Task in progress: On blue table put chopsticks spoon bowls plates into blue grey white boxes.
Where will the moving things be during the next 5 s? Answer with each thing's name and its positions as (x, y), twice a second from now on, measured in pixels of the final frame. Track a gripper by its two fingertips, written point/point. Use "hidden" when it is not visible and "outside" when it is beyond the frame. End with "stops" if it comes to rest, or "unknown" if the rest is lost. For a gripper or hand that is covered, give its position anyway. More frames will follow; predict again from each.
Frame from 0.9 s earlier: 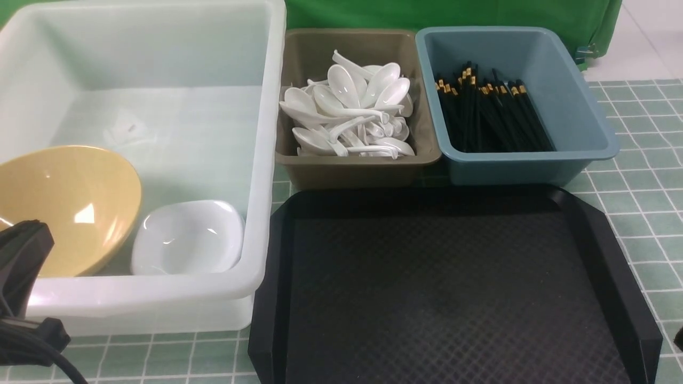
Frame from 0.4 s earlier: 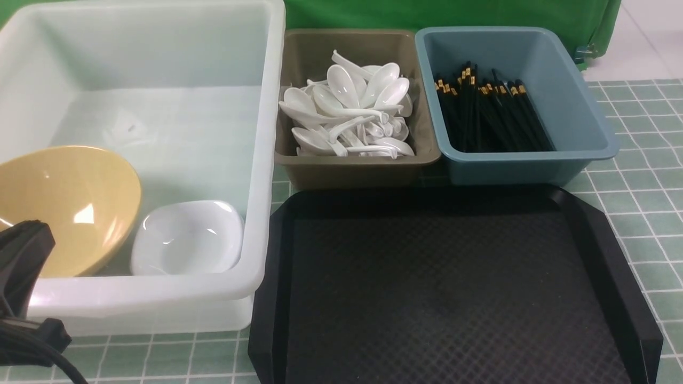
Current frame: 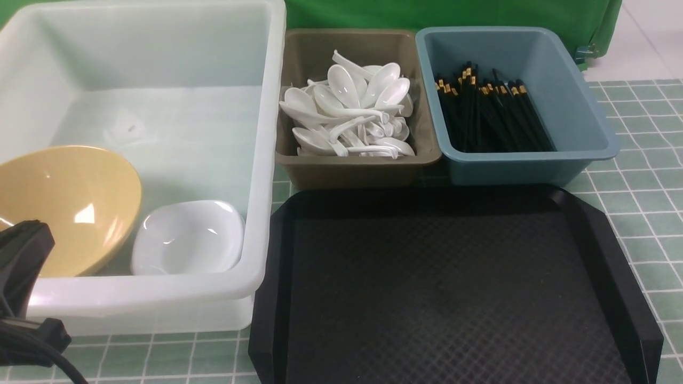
robot's left gripper: (38, 234)/(38, 235) (38, 234)/(38, 235) (48, 308)/(48, 308) (70, 350)/(70, 350) stops

